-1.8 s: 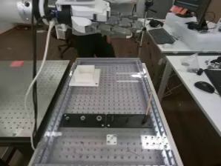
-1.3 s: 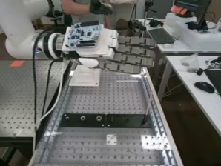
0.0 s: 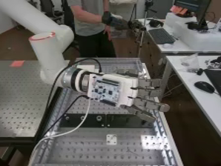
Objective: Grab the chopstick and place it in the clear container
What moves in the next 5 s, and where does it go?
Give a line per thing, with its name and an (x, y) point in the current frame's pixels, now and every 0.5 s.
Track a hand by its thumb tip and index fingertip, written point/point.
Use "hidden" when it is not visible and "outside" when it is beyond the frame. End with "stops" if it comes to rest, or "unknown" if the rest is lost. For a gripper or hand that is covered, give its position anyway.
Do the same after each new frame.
wooden chopstick: (149, 105) (149, 105) (149, 105) (149, 105) (149, 105) (149, 105) (149, 105) (149, 105) (151, 100) (153, 96) (150, 78)
five-fingered robot hand: (137, 74)/(161, 82) (141, 81)/(161, 88) (144, 88)/(161, 94) (147, 94)/(162, 98) (149, 95)/(162, 99) (149, 96)/(162, 100) (149, 97)/(159, 100) (147, 98)/(153, 99) (149, 94)/(154, 95) (151, 89)/(156, 92) (148, 72)/(152, 74)
human hand, black glove on the left: (124, 20)/(130, 25) (124, 22)/(129, 26) (124, 23)/(128, 28) (124, 25)/(127, 29) (124, 25)/(127, 30) (124, 26)/(127, 30) (124, 26)/(126, 30) (124, 27)/(125, 29) (125, 22)/(126, 26) (125, 18)/(126, 22) (120, 11)/(122, 15)

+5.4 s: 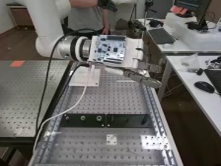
wooden chopstick: (145, 57) (133, 46) (125, 47) (123, 49) (123, 54) (123, 60) (125, 68) (128, 70) (129, 72) (129, 73) (128, 74)
five-fingered robot hand: (142, 50)/(147, 52) (131, 40)/(136, 43) (124, 42)/(130, 44) (121, 45)/(126, 46) (121, 49)/(127, 51) (121, 57)/(127, 58) (122, 64)/(127, 65) (125, 66)/(130, 68) (126, 67)/(133, 67) (126, 63)/(139, 64) (127, 50)/(142, 55)
human hand, black glove on the left: (114, 4)/(116, 8) (114, 4)/(116, 7) (115, 5)/(117, 8) (114, 4)/(116, 8) (114, 7)/(116, 10) (115, 9)/(116, 12) (116, 10)/(117, 13) (117, 11)/(118, 14) (117, 10)/(119, 14) (117, 7)/(119, 12) (115, 3)/(117, 6)
human hand, bare on the right: (103, 35)/(107, 40) (105, 30)/(108, 36) (107, 28)/(110, 34) (106, 28)/(109, 34) (105, 29)/(108, 35) (105, 30)/(108, 36) (105, 30)/(108, 37) (105, 30)/(108, 38) (105, 30)/(108, 38) (106, 30)/(109, 37) (106, 23)/(110, 29)

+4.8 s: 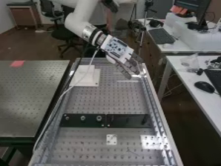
five-fingered robot hand: (127, 59)/(143, 62) (126, 37)/(142, 44) (135, 25)/(153, 29) (145, 13)/(164, 15) (152, 11)/(171, 12) (156, 10)/(178, 11) (158, 9)/(181, 9) stops
human hand, black glove on the left: (117, 4)/(119, 8) (111, 1)/(115, 3) outside outside outside outside outside outside outside outside outside
human hand, bare on the right: (107, 29)/(110, 36) (106, 14)/(110, 18) outside outside outside outside outside outside outside outside (151, 31)/(154, 35)

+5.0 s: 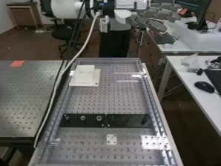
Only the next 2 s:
five-fingered robot hand: (159, 8)/(182, 8) (159, 7)/(182, 6) (158, 6)/(182, 5) (156, 5)/(179, 4) (153, 5)/(175, 3)
human hand, bare on the right: (151, 31)/(154, 35) (151, 31)/(156, 36) (146, 31)/(151, 36) (134, 36)/(137, 43) (131, 36)/(133, 43)

